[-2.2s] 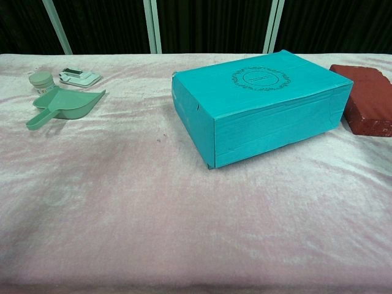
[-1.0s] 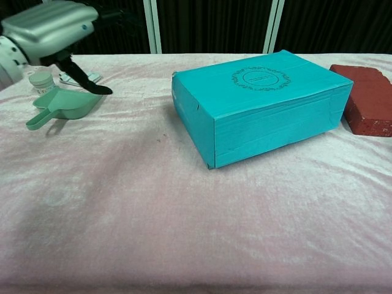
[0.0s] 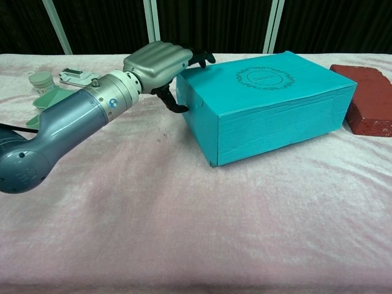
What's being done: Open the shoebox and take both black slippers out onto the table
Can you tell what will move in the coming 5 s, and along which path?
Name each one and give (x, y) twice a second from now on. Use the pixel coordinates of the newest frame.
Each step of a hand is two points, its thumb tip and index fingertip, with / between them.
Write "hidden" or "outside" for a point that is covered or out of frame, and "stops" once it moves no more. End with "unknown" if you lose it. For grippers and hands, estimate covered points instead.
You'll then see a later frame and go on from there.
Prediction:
turquoise shoebox: (262, 105) (271, 96) (265, 86) (250, 89) (249, 93) (249, 93) (249, 93) (247, 94) (214, 107) (189, 116) (188, 116)
black slipper: hidden hidden (248, 94) (240, 90) (240, 89) (240, 89) (240, 89) (239, 90) (207, 100) (184, 107) (183, 108)
black slipper: hidden hidden (280, 99) (272, 96) (271, 96) (271, 96) (271, 96) (270, 97) (228, 113) (196, 125) (196, 126)
left robot hand: (187, 110)/(214, 62) (200, 88)/(213, 58) (195, 64)/(190, 38) (165, 42)/(148, 28) (136, 44)/(118, 21) (143, 49)/(149, 26) (196, 63)/(215, 59) (220, 97)/(235, 96) (166, 95)/(184, 97) (134, 78)/(144, 73) (161, 68)/(153, 48)

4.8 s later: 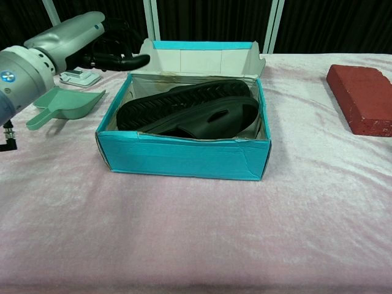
black slipper: (183, 108) (183, 108) (184, 108) (184, 107) (185, 90) (154, 72) (72, 80) (43, 106) (55, 133) (59, 142) (59, 143)
left robot hand: (148, 58)/(141, 43) (180, 84)/(171, 55) (171, 114)/(185, 71) (172, 114)/(192, 83) (177, 92)/(192, 68) (150, 67)/(155, 46) (70, 74)/(65, 55) (36, 95)/(45, 67) outside outside outside
right robot hand: outside outside outside outside outside outside outside outside (305, 73)/(271, 2) (234, 103)/(204, 51) (221, 124)/(193, 90)

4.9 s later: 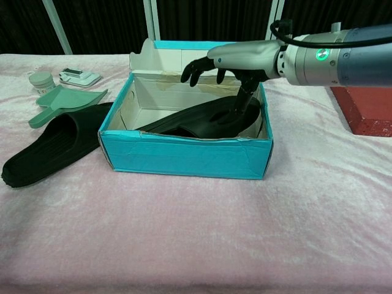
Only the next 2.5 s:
black slipper: (197, 125) (197, 126) (187, 111) (240, 28) (337, 50) (367, 85)
right robot hand: (219, 122)/(192, 85) (230, 134)/(198, 110) (225, 118)/(199, 88) (282, 43)/(265, 15) outside outside

